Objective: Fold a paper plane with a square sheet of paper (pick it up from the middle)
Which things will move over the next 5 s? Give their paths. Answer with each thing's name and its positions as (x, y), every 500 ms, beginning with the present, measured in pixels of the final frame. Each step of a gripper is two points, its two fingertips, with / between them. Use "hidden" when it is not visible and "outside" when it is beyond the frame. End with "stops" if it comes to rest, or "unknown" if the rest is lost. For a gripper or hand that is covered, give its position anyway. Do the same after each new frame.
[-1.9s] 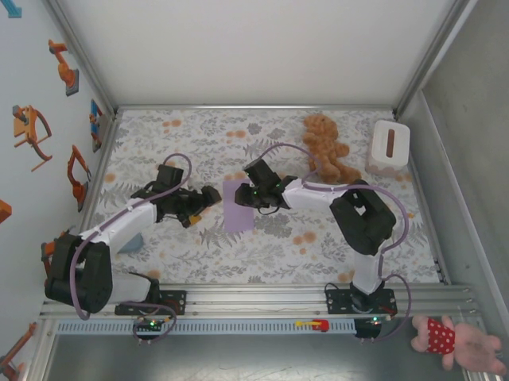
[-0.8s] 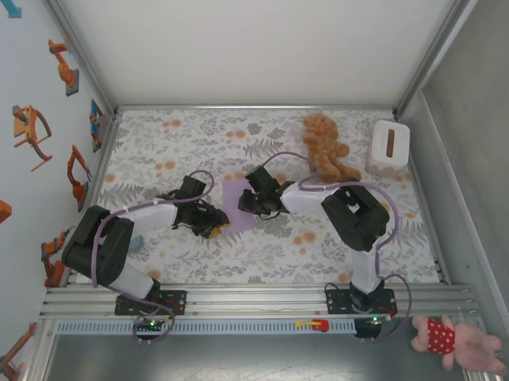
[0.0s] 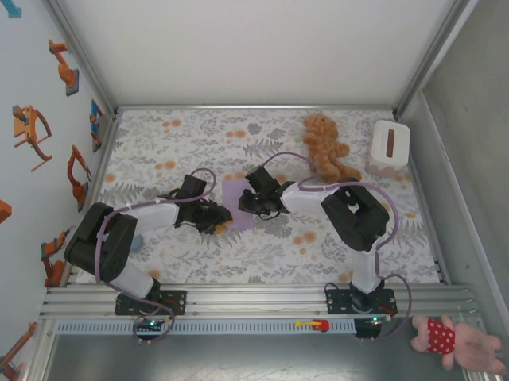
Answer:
robot's left gripper: (226, 227)/(232, 223) (226, 218)/(232, 212) (228, 215)/(231, 212) (230, 212)/(230, 212) (230, 211)/(230, 211) (231, 211)/(231, 211) (231, 211)/(231, 211) (220, 210)/(226, 203) (227, 193)/(232, 188) (235, 200)/(238, 198) (235, 201)/(238, 199)
robot's right gripper: (241, 207)/(244, 208) (241, 207)/(244, 208) (241, 207)/(244, 207) (243, 202)/(254, 203) (238, 212)/(253, 203) (231, 232)/(241, 217) (235, 222)/(239, 216) (235, 223)/(236, 223) (236, 223)/(236, 223) (236, 223)/(236, 223) (242, 219)/(242, 219)

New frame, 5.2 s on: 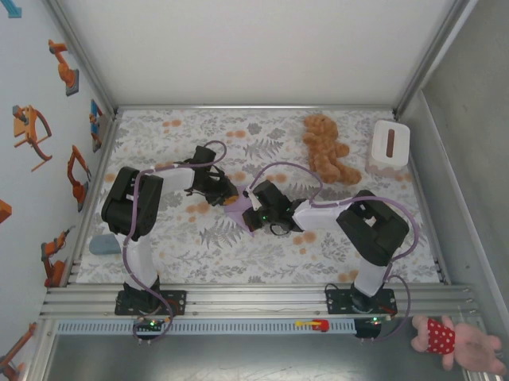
robot's left gripper: (236, 201)/(238, 199) (236, 201)/(238, 199) (236, 195)/(239, 193) (235, 198)/(237, 197) (235, 198)/(237, 197) (235, 198)/(237, 197) (227, 187)/(231, 184) (232, 210)/(234, 208) (237, 212)/(238, 211) stops

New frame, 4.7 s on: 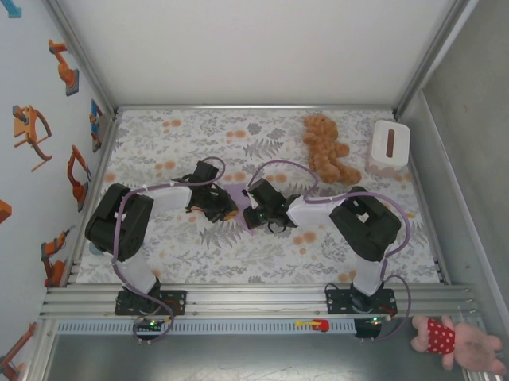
robot's right gripper: (246, 217)/(246, 217) (246, 217)/(246, 217) (247, 216)/(248, 216) (253, 209)/(257, 208) (251, 215)/(260, 214) (252, 214)/(257, 213) (244, 220)/(244, 220) stops

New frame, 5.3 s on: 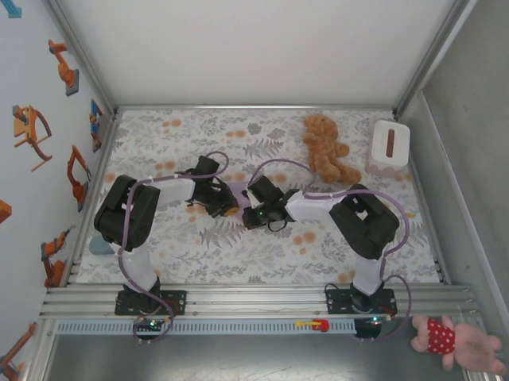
robot's left gripper: (235, 211)/(237, 210) (235, 212)/(237, 211) (235, 212)/(237, 211) (235, 212)/(236, 211) (235, 212)/(237, 211) (236, 212)/(237, 211) (235, 211)/(237, 209) (231, 208)/(234, 205) (213, 197)/(217, 193) (221, 209)/(228, 203) (224, 212)/(230, 206)
robot's right gripper: (245, 222)/(245, 222) (243, 220)/(243, 220) (239, 218)/(239, 218) (245, 225)/(245, 225) (256, 231)/(256, 231) (244, 220)/(244, 220) (246, 222)/(247, 222) (247, 222)/(247, 222) (245, 219)/(246, 219) (243, 211)/(245, 211) (246, 214)/(249, 214)

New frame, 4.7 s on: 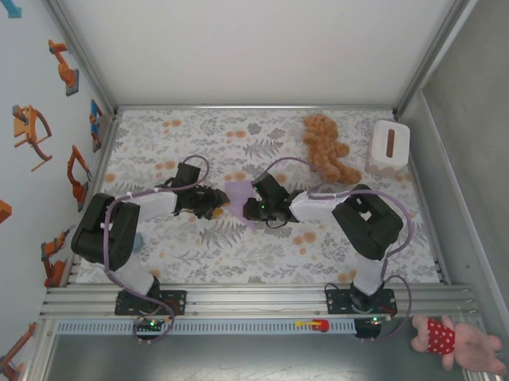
robot's left gripper: (222, 211)/(229, 204) (226, 210)/(230, 205) (232, 205)/(236, 201) (234, 206)/(238, 202) (233, 206)/(237, 203) (233, 204)/(234, 203) (229, 198)/(230, 198) stops
robot's right gripper: (245, 213)/(248, 213) (246, 214)/(249, 214) (247, 213)/(249, 214) (247, 213)/(249, 214) (247, 213)/(250, 214) (249, 210)/(258, 210) (248, 207)/(261, 202) (238, 215)/(247, 208) stops

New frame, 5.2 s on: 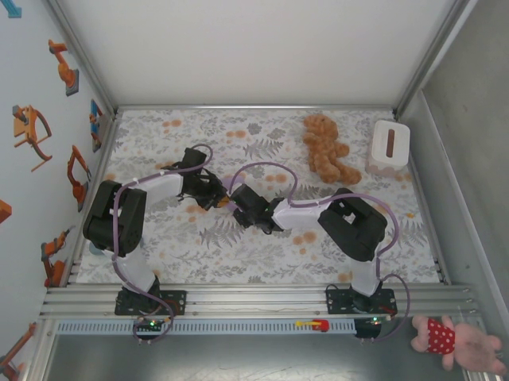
purple paper sheet: (237, 198) (232, 200) (229, 200) (228, 202) stops
robot's left gripper: (228, 201)/(229, 200) (212, 194)/(216, 189) (206, 201)/(211, 194) (216, 208)/(222, 201) (220, 210)/(226, 202) (222, 208)/(228, 200) (221, 210)/(228, 202) (220, 211)/(229, 202) (220, 211)/(229, 201) (222, 205)/(230, 197) (230, 196)/(234, 191)
robot's right gripper: (240, 212)/(245, 208) (240, 214)/(242, 212) (236, 216)/(237, 215) stops

